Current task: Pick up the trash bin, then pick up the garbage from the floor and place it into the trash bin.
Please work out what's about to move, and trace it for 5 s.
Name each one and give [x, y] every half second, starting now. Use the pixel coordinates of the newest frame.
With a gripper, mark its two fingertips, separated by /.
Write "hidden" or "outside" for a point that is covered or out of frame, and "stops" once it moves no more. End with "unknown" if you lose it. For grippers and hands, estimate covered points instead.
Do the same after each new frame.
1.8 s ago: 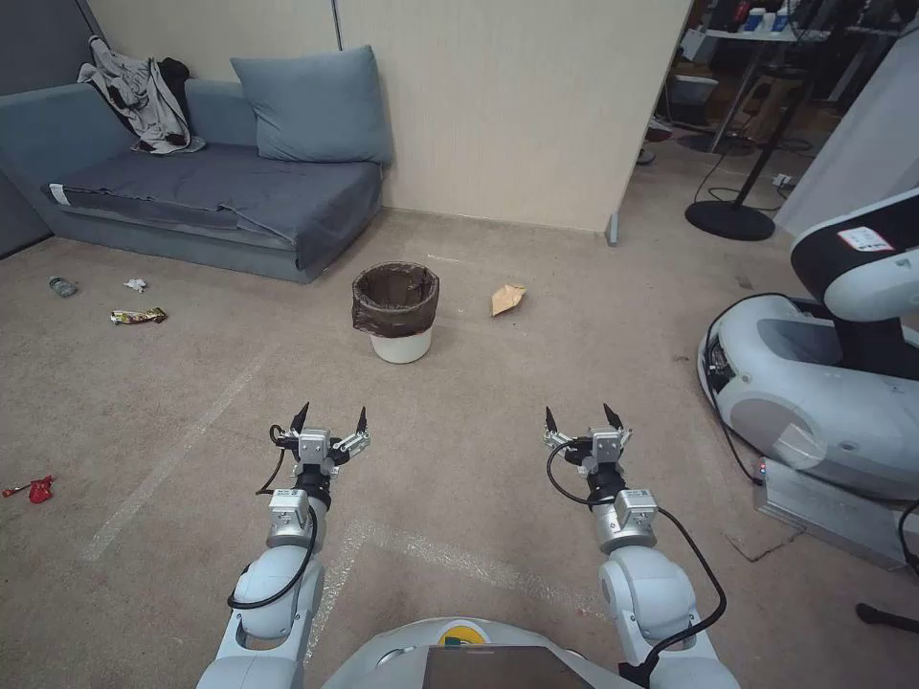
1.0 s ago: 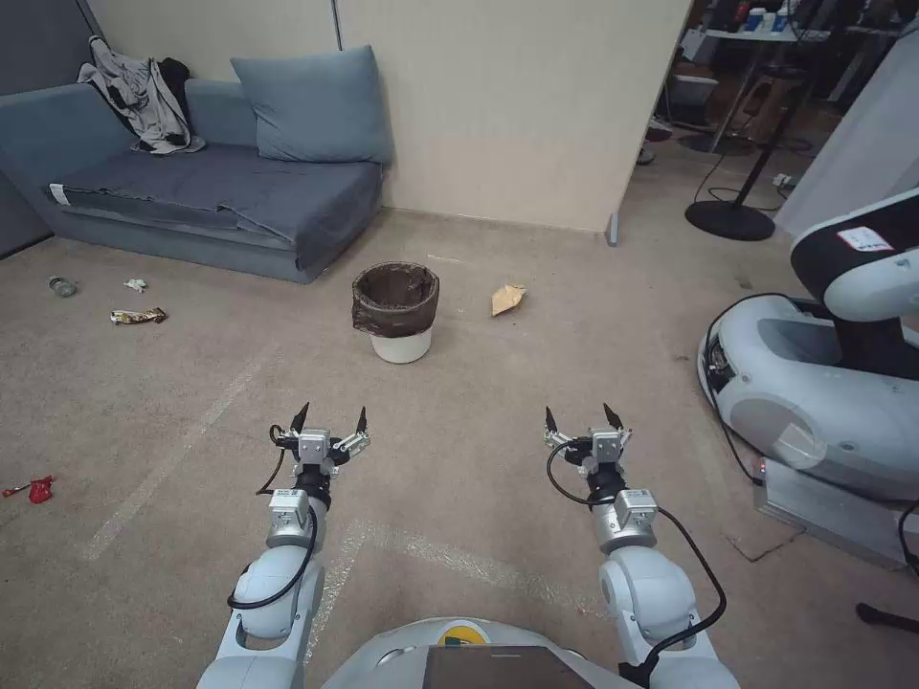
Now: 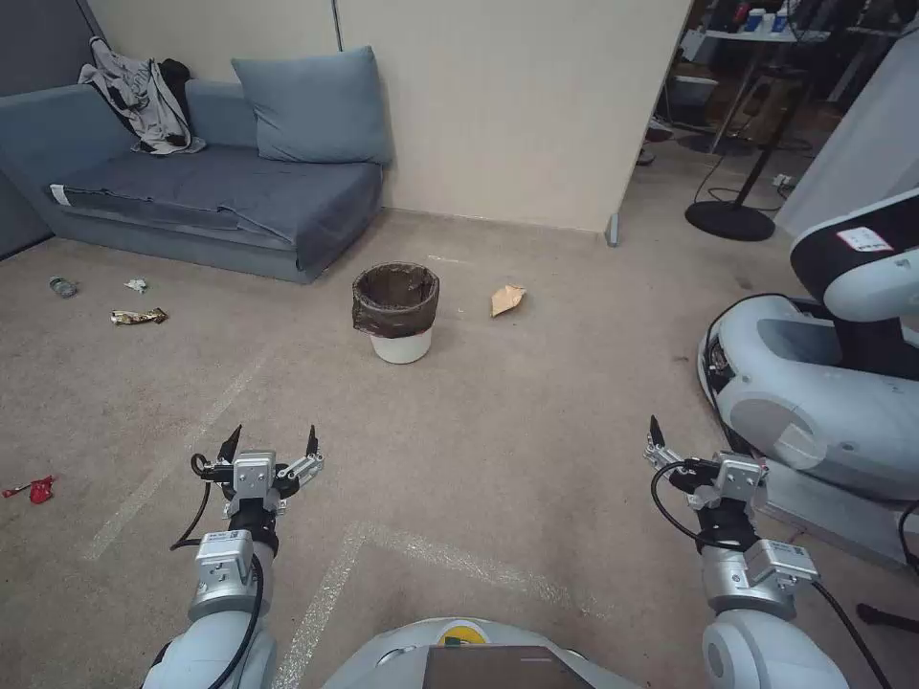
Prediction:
white trash bin with dark liner: [396, 311] [396, 311] [394, 322] [392, 333] [390, 350] [386, 375] [380, 407] [375, 441] [374, 455] stops
brown paper bag: [507, 299] [507, 299] [508, 308] [509, 317] [513, 330] [518, 350] [523, 374] [528, 398] [532, 408] stops
robot's left gripper: [243, 428]/[316, 425] [244, 422]/[318, 419] [245, 423]/[318, 420] [244, 422]/[318, 420] [244, 423]/[318, 420] [244, 423]/[317, 420] [244, 423]/[317, 420] [243, 423]/[317, 420] [247, 421]/[318, 417] [270, 421]/[332, 417] [286, 438]/[344, 435]
robot's right gripper: [727, 433]/[653, 420] [704, 428]/[633, 420] [701, 426]/[630, 419] [700, 426]/[631, 419] [700, 427]/[630, 419] [701, 427]/[631, 419] [702, 427]/[632, 419] [703, 427]/[633, 419] [704, 427]/[634, 419] stops

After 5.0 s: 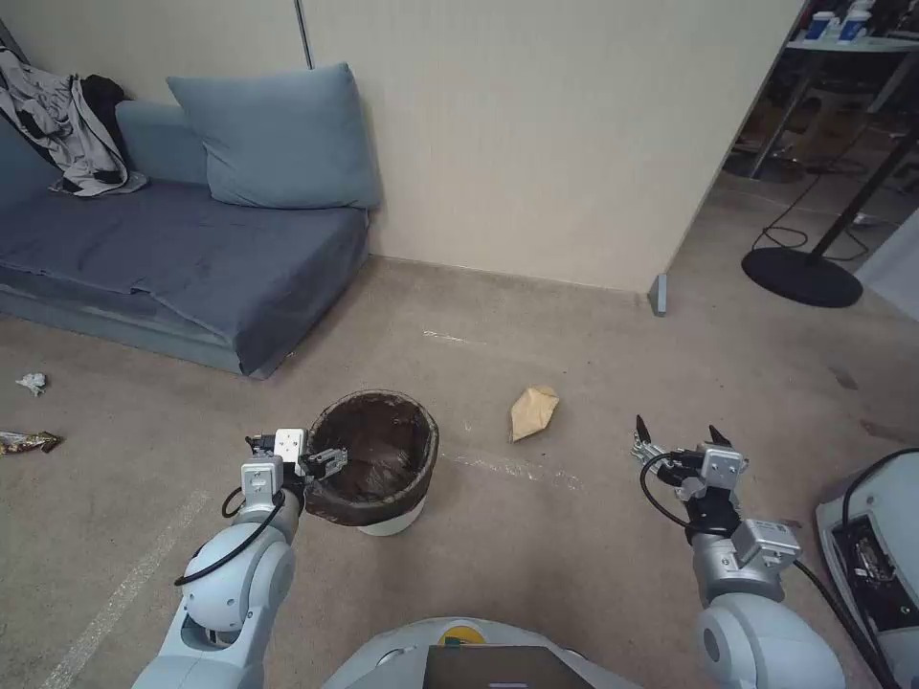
white trash bin with dark liner: [373, 461] [373, 461] [373, 461] [373, 461] [372, 467] [362, 464] [363, 445] [378, 430] stops
brown paper bag: [533, 412] [533, 412] [533, 412] [533, 412] [533, 412] [533, 412] [533, 412] [533, 412] [533, 412] [533, 418] [537, 436]
robot's left gripper: [286, 438]/[344, 435] [280, 451]/[338, 445] [281, 461]/[337, 452] [299, 465]/[329, 460] [311, 465]/[316, 464] [306, 441]/[311, 441] [297, 409]/[302, 408] [320, 388]/[325, 388] [324, 390]/[329, 390] stops

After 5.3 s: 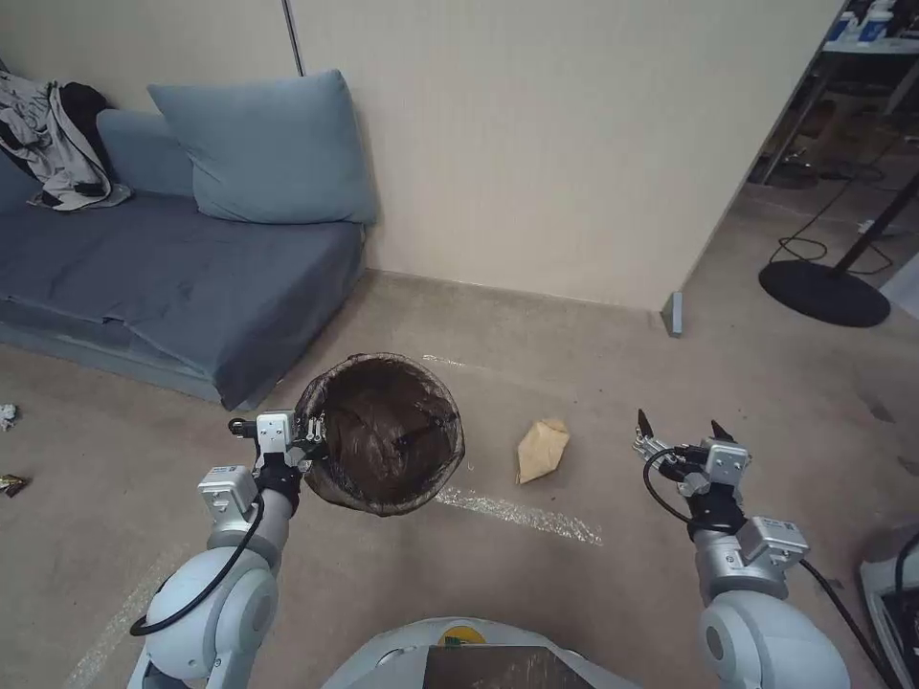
brown paper bag: [541, 449] [543, 473] [549, 499] stops
robot's right gripper: [712, 425]/[642, 413] [713, 426]/[643, 413] [711, 426]/[642, 414] [663, 437]/[607, 425] [601, 461]/[558, 447] [588, 489]/[547, 473] [601, 501]/[558, 484] [593, 511]/[552, 493] [581, 511]/[541, 494] [573, 509]/[539, 495] [564, 501]/[553, 496]

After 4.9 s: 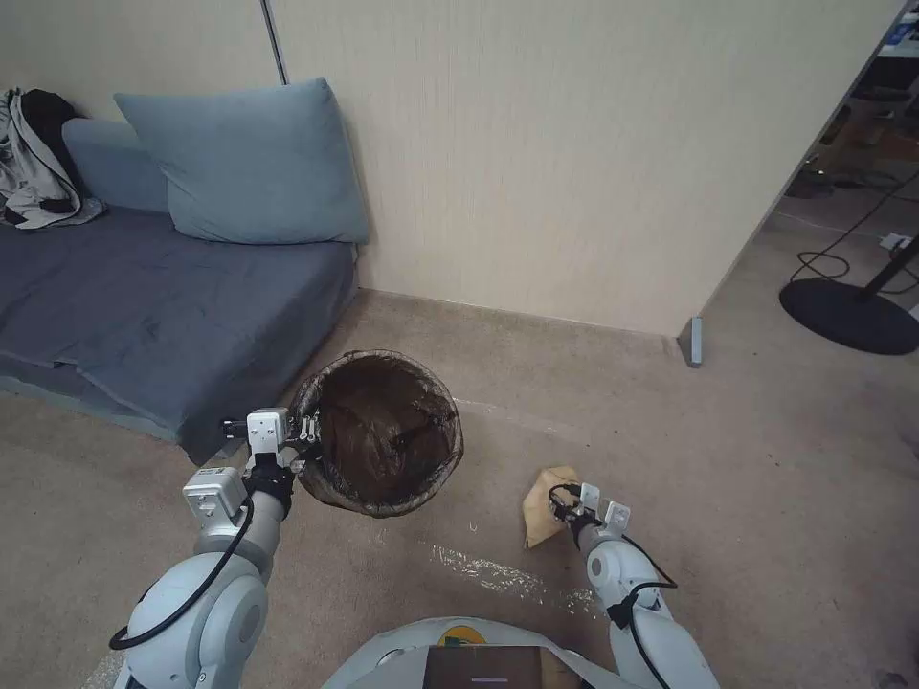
brown paper bag: [549, 504] [556, 508] [543, 441] [531, 374] [483, 368] [412, 402] [376, 456] [370, 456] [356, 459] [346, 450] [342, 452]
robot's left gripper: [316, 395]/[320, 394] [319, 393]/[324, 392] [323, 394]/[328, 394] [331, 405]/[335, 404] [338, 409]/[342, 409] [340, 403]/[344, 403] [338, 402]/[342, 401] [330, 401]/[335, 401] [314, 404]/[319, 403] [306, 396]/[311, 396] [305, 398]/[310, 398]
robot's right gripper: [566, 502]/[550, 496] [567, 497]/[567, 497] [596, 435]/[595, 435] [568, 343]/[567, 343] [464, 363]/[464, 363] [409, 395]/[409, 395] [405, 395]/[380, 411] [469, 353]/[420, 381] [615, 333]/[553, 345] [672, 372]/[600, 374] [692, 400]/[616, 401]

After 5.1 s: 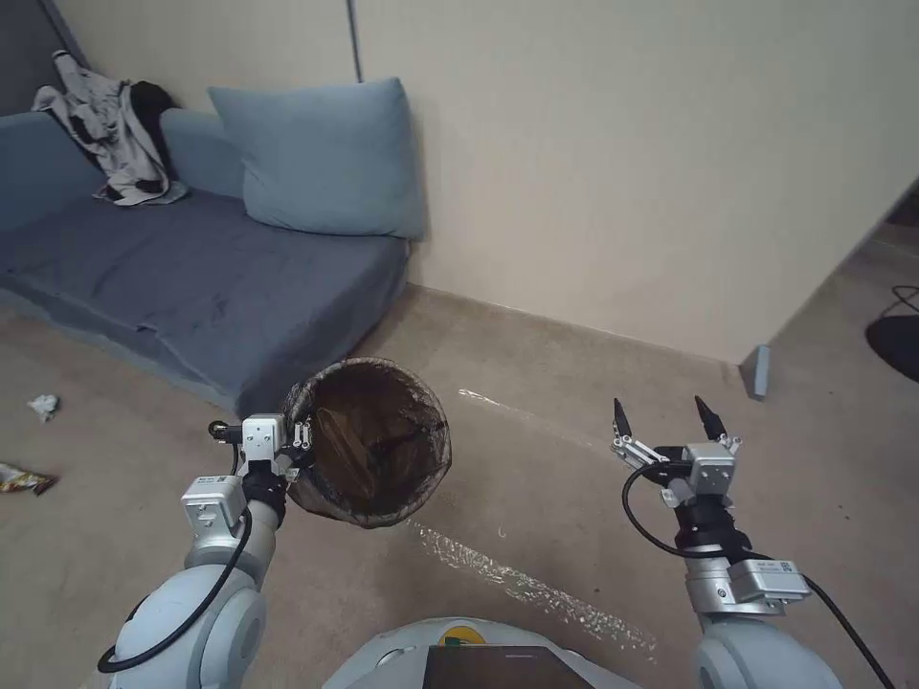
white trash bin with dark liner: [368, 442] [366, 449] [363, 456] stops
brown paper bag: [342, 454] [342, 459] [340, 468] stops
robot's left gripper: [305, 400]/[310, 400] [305, 407]/[310, 406] [304, 414]/[309, 414] [301, 415]/[306, 415] stops

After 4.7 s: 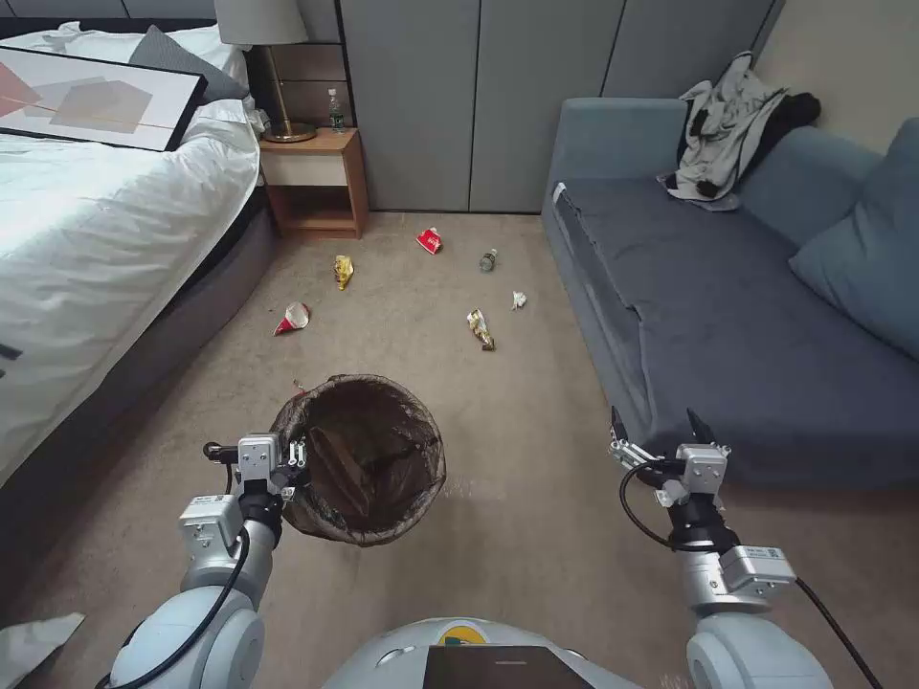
white trash bin with dark liner: [359, 459] [358, 461] [359, 456] [357, 457] [356, 459] [353, 466] [349, 476] stops
brown paper bag: [340, 471] [339, 472] [339, 468] [337, 469] [335, 471] [333, 481] [330, 492] stops
robot's left gripper: [300, 419]/[305, 419] [299, 419]/[304, 419] [298, 417]/[303, 416] [298, 416]/[303, 415] [298, 417]/[303, 416] [290, 424]/[296, 423] [285, 432]/[290, 431] stops
robot's right gripper: [687, 413]/[615, 410] [685, 412]/[613, 410] [683, 413]/[612, 410] [684, 413]/[612, 410] [679, 412]/[609, 411] [623, 402]/[566, 407] [557, 412]/[512, 424] [516, 430]/[476, 443] [513, 447]/[475, 460] [512, 456]/[475, 468] [505, 466]/[468, 479]

